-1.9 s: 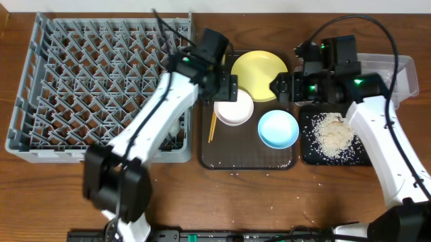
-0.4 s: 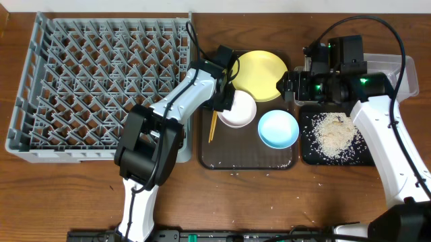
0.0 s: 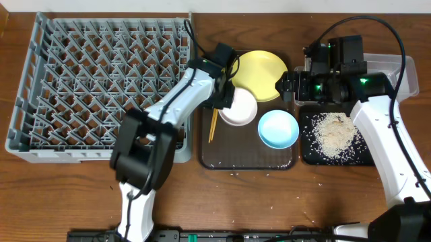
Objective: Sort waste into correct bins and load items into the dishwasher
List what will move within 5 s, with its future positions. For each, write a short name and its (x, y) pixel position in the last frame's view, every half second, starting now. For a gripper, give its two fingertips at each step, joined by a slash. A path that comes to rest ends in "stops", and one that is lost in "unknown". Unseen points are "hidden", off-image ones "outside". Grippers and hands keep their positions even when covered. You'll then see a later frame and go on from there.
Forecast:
pale pink bowl: (238, 106) (201, 66) (142, 43) (139, 55) (149, 66) (149, 71) (153, 72) (161, 76) (170, 81) (172, 89) (173, 91)
robot's left gripper: (219, 102)/(220, 102) (183, 61)/(184, 62) (120, 44)/(121, 44) (126, 57)/(127, 57) (138, 71)/(138, 71) (139, 74)/(139, 73) (138, 76)/(139, 76) (149, 78)/(151, 78) (156, 86)/(169, 86) (177, 85)/(196, 85) (220, 105)/(238, 100)

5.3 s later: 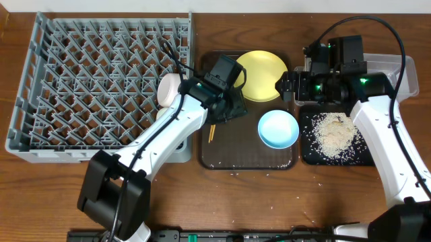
light blue bowl: (278, 129) (278, 129) (278, 129) (278, 129) (279, 128) (276, 121) (222, 70) hidden hidden (148, 36) (156, 40)
robot's left gripper: (226, 113)/(244, 107) (240, 117)/(258, 113) (248, 124)/(268, 121) (253, 128)/(270, 126) (260, 130)/(262, 130) (258, 123)/(259, 123) (200, 68)/(201, 68) (132, 7)/(134, 7) (138, 27)/(140, 27) (135, 36)/(136, 36) (141, 40)/(142, 40)
robot's right gripper: (277, 85)/(307, 86) (280, 83)/(309, 84) (358, 73)/(398, 83) (357, 80)/(396, 91) stops

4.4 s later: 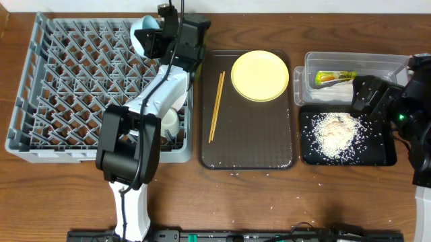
light blue bowl: (146, 36) (154, 39) (163, 43) (171, 47) (170, 51) (168, 55) stops
yellow plate: (259, 76) (259, 76) (259, 76) (259, 76) (259, 76) (259, 76) (259, 76) (259, 76) (266, 75) (272, 78) (269, 67)
robot's left gripper: (135, 35)/(136, 35) (139, 38)/(140, 38) (146, 44)/(151, 45) (166, 47)/(176, 51) (173, 50)/(190, 56) (208, 63)/(227, 61) (232, 95)/(247, 88) (234, 98)/(247, 91) (242, 92)/(251, 87) (247, 93)/(248, 92) (236, 85)/(237, 85)

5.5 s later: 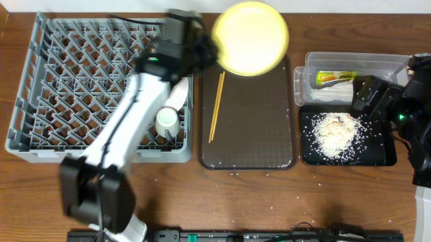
yellow plate: (250, 38) (156, 34) (133, 42) (128, 47) (135, 49) stops
robot's left gripper: (211, 48)/(212, 48) (117, 42)/(119, 41) (94, 40)/(95, 39) (98, 47)/(100, 47) (93, 45)/(115, 44) (100, 39)/(132, 34) (158, 62)/(185, 57) (211, 91)/(234, 93) (214, 88)/(238, 92) (216, 94)/(239, 97) (218, 97)/(241, 100)

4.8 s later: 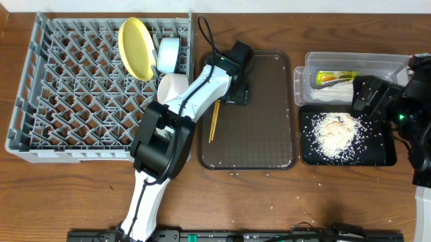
wooden chopstick: (218, 106) (224, 109) (230, 112) (213, 98) (153, 83) (150, 110) stops
robot's left gripper: (217, 95)/(240, 99) (222, 100)/(245, 104) (234, 103)/(235, 103) (218, 80)/(219, 80) (137, 68)/(138, 68) (122, 77)/(138, 77) (183, 64)/(201, 66) (232, 78)/(249, 83) (228, 88)/(243, 92) (214, 86)/(229, 89) (211, 94)/(226, 97)

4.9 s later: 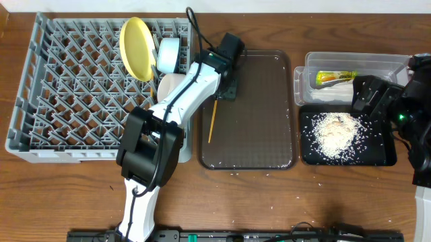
wooden chopstick: (215, 108) (215, 108) (215, 108) (217, 109) (224, 111) (231, 113) (234, 114) (233, 115) (229, 116) (229, 114) hidden
robot's left gripper: (212, 91)/(227, 94) (211, 97)/(226, 98) (215, 97)/(230, 98) (216, 98)/(229, 98) (226, 100)/(237, 100) (239, 102)/(241, 102) (237, 99)/(245, 102) (232, 101)/(238, 107) (226, 116)/(228, 118) (227, 105)/(228, 105) (160, 70)/(162, 70)

